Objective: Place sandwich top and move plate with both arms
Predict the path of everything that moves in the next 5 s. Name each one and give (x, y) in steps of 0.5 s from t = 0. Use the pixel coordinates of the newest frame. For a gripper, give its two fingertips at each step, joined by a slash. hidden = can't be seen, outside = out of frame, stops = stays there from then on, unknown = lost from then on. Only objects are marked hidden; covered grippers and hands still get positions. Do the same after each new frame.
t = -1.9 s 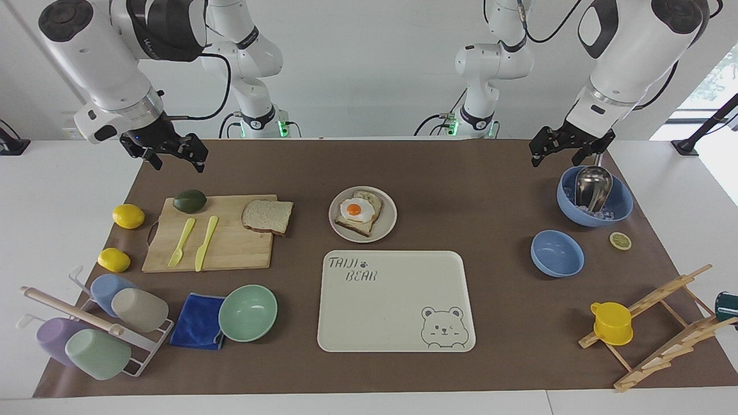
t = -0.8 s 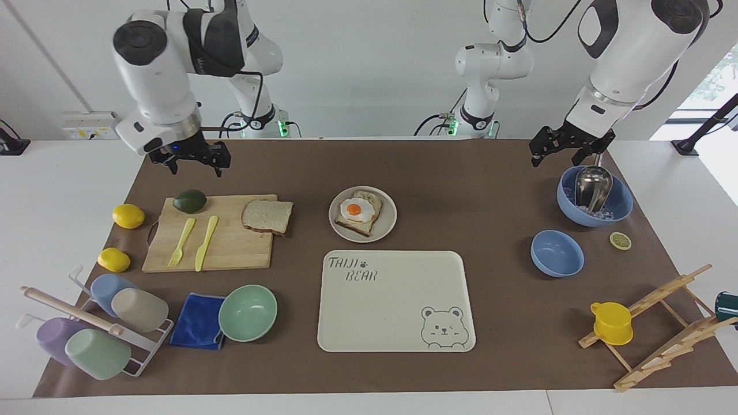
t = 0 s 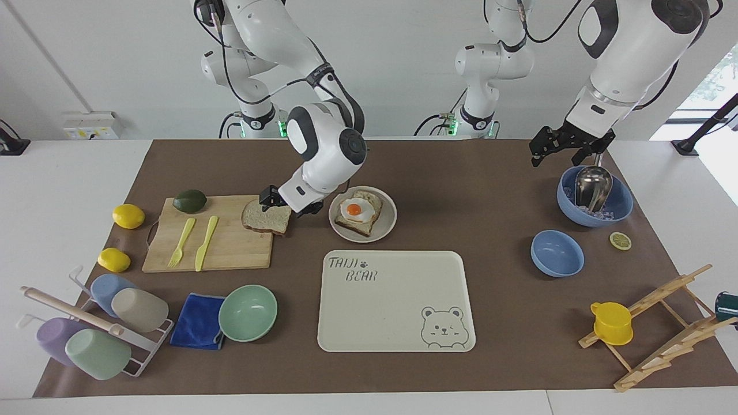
plain bread slice: (266, 217) (266, 217) (266, 217) (265, 217) (264, 216) (272, 214) (293, 204) (333, 197) (345, 200) (348, 203) (352, 206)
robot's left gripper: (537, 164)/(575, 162) (537, 164)/(575, 162) (538, 164)/(575, 162) (538, 164)/(576, 162) (538, 164)/(576, 162) (539, 164)/(576, 162) (543, 164)/(580, 162) (551, 164)/(588, 161) (555, 164)/(591, 161) stops
robot's right gripper: (265, 209)/(296, 215) (265, 219)/(294, 228) (269, 219)/(297, 229) (267, 214)/(295, 223) (274, 213)/(286, 217) (283, 207)/(287, 208) (300, 192)/(304, 193) (341, 183)/(345, 184) (353, 185)/(357, 186) (356, 192)/(360, 192) (363, 194)/(367, 195)

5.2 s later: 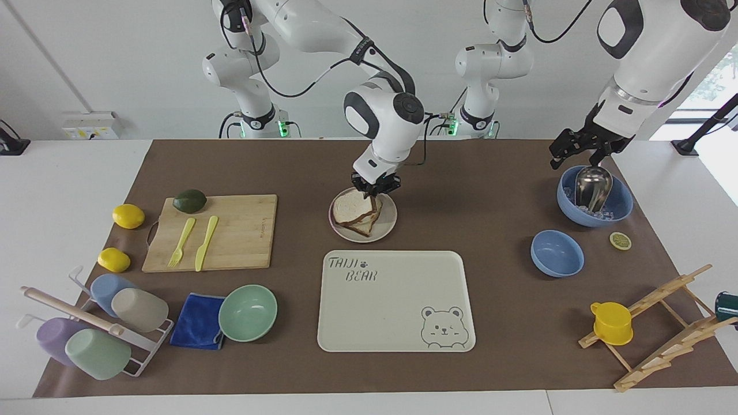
plain bread slice: (354, 207) (360, 209) (361, 209) (361, 209) (361, 209) (361, 209) (361, 209) (361, 209) (362, 209) (367, 210) (374, 213)
robot's left gripper: (557, 166)/(593, 162) (556, 171)/(592, 167) (546, 175)/(580, 172) (476, 193)/(507, 192) (413, 202)/(442, 204) (396, 204)/(423, 207) (391, 205)/(412, 206) (391, 210)/(405, 210) (393, 209)/(398, 210) (394, 210)/(395, 210) (408, 210)/(409, 210)
robot's right gripper: (365, 197)/(371, 197) (370, 197)/(391, 198) (328, 195)/(363, 201) (239, 188)/(276, 193) (183, 165)/(222, 166) (184, 161)/(223, 161) (177, 165)/(216, 166) (171, 167)/(210, 168) (159, 168)/(197, 170) (154, 167)/(193, 169) (151, 166)/(190, 168)

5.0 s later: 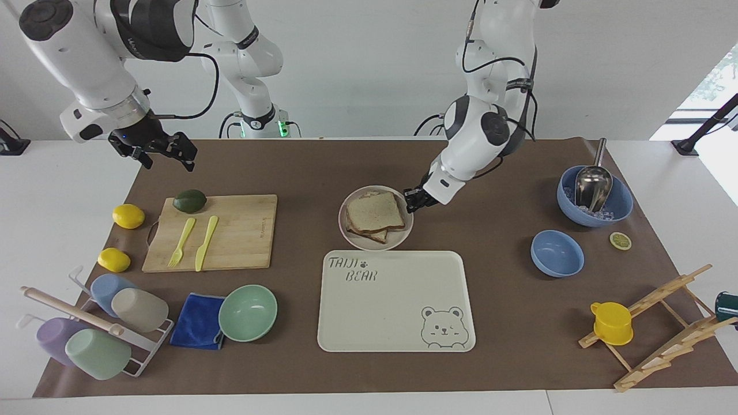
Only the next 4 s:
plain bread slice: (375, 213) (405, 239) (405, 292) (405, 298) stops
round beige plate: (376, 218) (403, 244) (405, 298) (404, 304) stops
bread slice with fried egg: (372, 219) (400, 245) (402, 298) stops
robot's left gripper: (410, 210)/(411, 210) (440, 233)/(441, 233) (440, 281)/(441, 281) (438, 288)/(439, 288) (432, 290)/(448, 286) (484, 277)/(511, 268) (533, 225)/(565, 217) (557, 159)/(592, 155) (530, 163)/(566, 160)

